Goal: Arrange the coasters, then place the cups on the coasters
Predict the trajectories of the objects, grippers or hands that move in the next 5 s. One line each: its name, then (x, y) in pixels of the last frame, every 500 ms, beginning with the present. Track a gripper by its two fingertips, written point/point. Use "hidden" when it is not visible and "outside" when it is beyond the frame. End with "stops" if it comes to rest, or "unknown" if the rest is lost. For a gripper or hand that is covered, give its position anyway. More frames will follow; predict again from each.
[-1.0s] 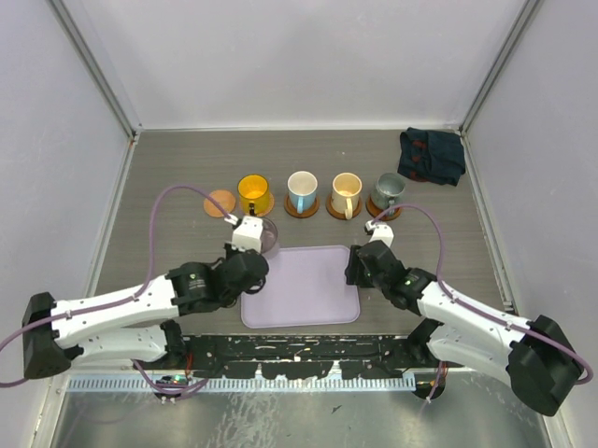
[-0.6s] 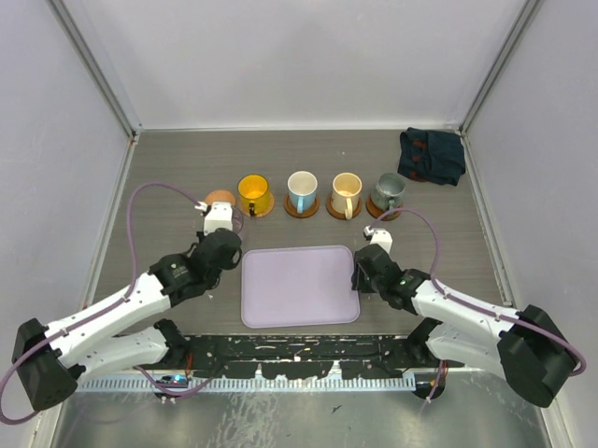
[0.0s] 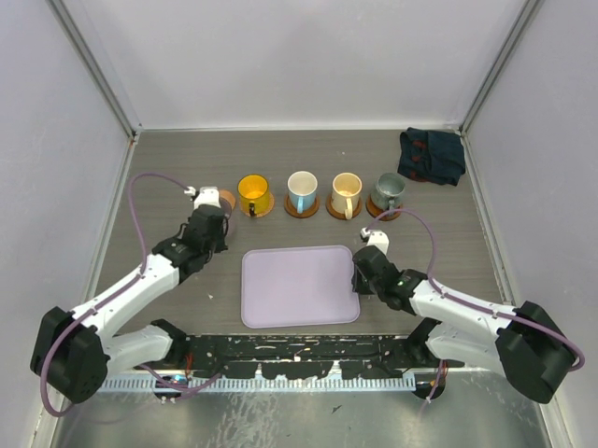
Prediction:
translucent purple cup: (219, 214) (216, 207) (216, 202) (216, 199) stops
robot's left gripper: (214, 235)/(219, 235) (213, 227)/(218, 227) (212, 219)/(217, 219) (213, 219)/(217, 219) (211, 212)/(216, 211) (212, 211)/(216, 211) (214, 209)/(218, 209) (214, 207)/(218, 207) (214, 208)/(218, 208) stops
robot's right gripper: (353, 280)/(358, 280) (353, 286)/(356, 285) (355, 289)/(357, 289) (354, 292)/(358, 292) (346, 289)/(372, 289) (347, 272)/(380, 274) (353, 266)/(386, 269) stops

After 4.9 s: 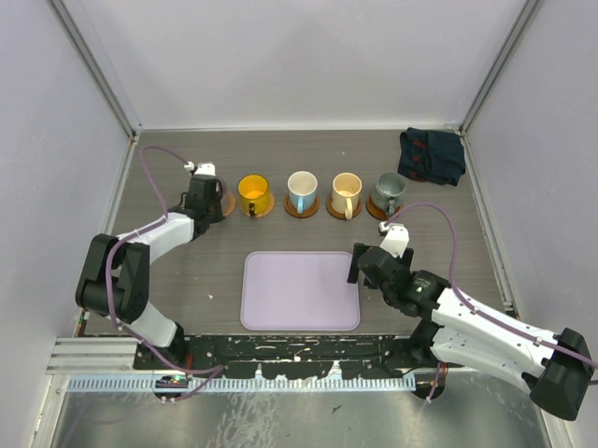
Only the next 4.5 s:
robot's left gripper: (211, 212)/(215, 211) (213, 211)/(217, 211) (215, 208)/(219, 208) (214, 210)/(219, 209) (209, 210)/(224, 208) (199, 199)/(221, 195) (171, 201)/(205, 194) (159, 224)/(194, 216) (133, 232)/(171, 220) (126, 234)/(164, 219)
robot's right gripper: (353, 267)/(386, 270) (353, 267)/(386, 270) (352, 267)/(385, 270) (350, 267)/(383, 269) (350, 266)/(383, 269) (351, 265)/(384, 268) (371, 223)/(406, 231) (428, 203)/(457, 226) (449, 205)/(476, 233) (453, 207)/(480, 236)

